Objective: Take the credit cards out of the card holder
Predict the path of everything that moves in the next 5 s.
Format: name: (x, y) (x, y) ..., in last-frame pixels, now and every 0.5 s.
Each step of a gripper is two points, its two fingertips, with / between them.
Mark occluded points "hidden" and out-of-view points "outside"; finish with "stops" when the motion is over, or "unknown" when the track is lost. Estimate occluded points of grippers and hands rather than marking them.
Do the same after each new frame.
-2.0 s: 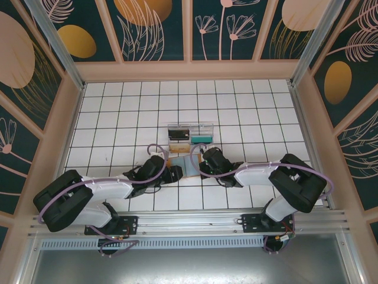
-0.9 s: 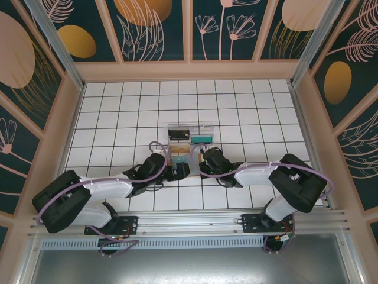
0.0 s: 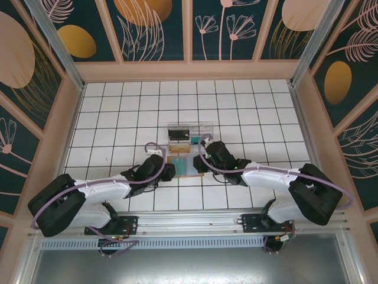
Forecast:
teal credit card: (178, 166) (179, 166) (180, 166) (180, 166) (180, 166) (181, 166) (181, 166) (182, 166) (185, 165) (185, 165) (190, 164)
robot's right gripper: (195, 160)/(197, 160) (183, 161)/(186, 161) (183, 164)/(185, 164) (184, 165)/(186, 165) (187, 164)/(189, 165) (186, 166)/(188, 166) (185, 166)/(187, 166) (186, 165)/(187, 165) (192, 164)/(192, 164) (190, 164)/(192, 164) (196, 164)/(196, 164)

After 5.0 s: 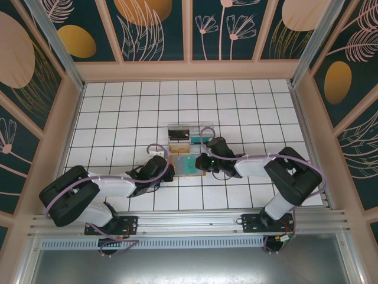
teal credit card: (190, 164) (200, 162) (199, 144) hidden hidden hidden hidden hidden (198, 138) stops
robot's left gripper: (173, 170)/(173, 170) (172, 170)/(172, 170) (164, 167)/(179, 165) (156, 164)/(172, 163) (152, 166)/(167, 165) stops
robot's right gripper: (196, 164)/(196, 164) (204, 160)/(205, 160) (204, 144)/(204, 144) (203, 139)/(203, 139) (203, 143)/(203, 143) (203, 140)/(203, 140) (200, 137)/(200, 137) (203, 138)/(203, 138) (203, 136)/(205, 131) (197, 135)/(200, 128) (195, 135)/(198, 128)

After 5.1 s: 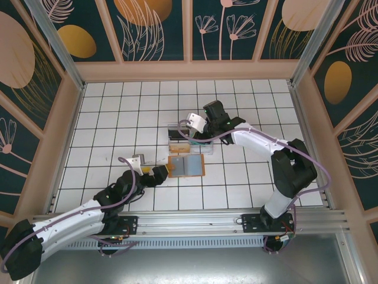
robot's right gripper: (194, 136)/(198, 129) (195, 137)/(197, 131) (196, 135)/(196, 133) (196, 135)/(196, 134) (194, 138)/(194, 137) (198, 138)/(198, 138) (198, 139)/(198, 139) (198, 139)/(198, 139) (199, 139)/(199, 139) (201, 140)/(201, 140) (201, 144)/(202, 137)

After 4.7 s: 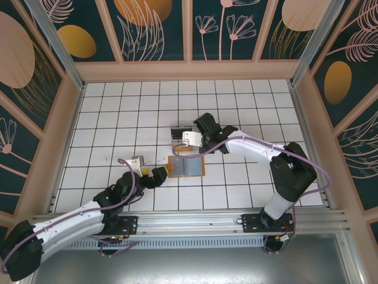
robot's left gripper: (149, 169)/(165, 168) (149, 169)/(165, 167) (149, 170)/(165, 168) (152, 171)/(166, 169) (167, 170)/(173, 169) (170, 170)/(176, 169) (170, 171)/(176, 170) (172, 170)/(179, 169) (173, 169)/(185, 167) (176, 168)/(187, 166) (179, 166)/(190, 164)
robot's right gripper: (202, 141)/(202, 141) (201, 141)/(202, 133) (204, 132)/(207, 123) (204, 124)/(209, 120) (207, 159)/(207, 159) (204, 165)/(204, 165) (202, 164)/(202, 163) stops

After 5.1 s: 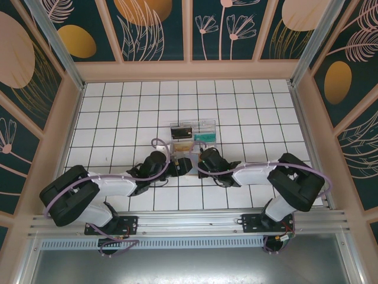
robot's left gripper: (181, 164)/(192, 162) (190, 165)/(201, 164) (173, 162)/(175, 162) (169, 167)/(170, 167) stops
robot's right gripper: (201, 165)/(201, 165) (205, 162)/(205, 162) (196, 162)/(197, 162) (185, 163)/(186, 163) (183, 165)/(185, 165) (182, 166)/(185, 167) (184, 166)/(186, 166) (184, 166)/(186, 166) (184, 166)/(185, 166) (188, 166)/(188, 166) (190, 165)/(192, 166)

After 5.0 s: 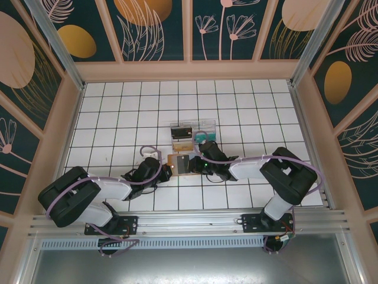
black credit card: (183, 164) (183, 164) (189, 162) (199, 157) (190, 145) hidden hidden (181, 134) stops
robot's left gripper: (170, 170)/(171, 169) (171, 169)/(171, 169) (171, 169)/(171, 169) (171, 169)/(171, 169) (167, 168)/(177, 166) (156, 167)/(171, 164) (144, 166)/(159, 162) (142, 168)/(157, 164) stops
robot's right gripper: (190, 165)/(192, 166) (189, 165)/(189, 165) (196, 164)/(196, 164) (206, 158)/(206, 158) (196, 148)/(197, 148) (188, 141)/(188, 141) (187, 137)/(187, 137) (184, 134)/(184, 134) stops

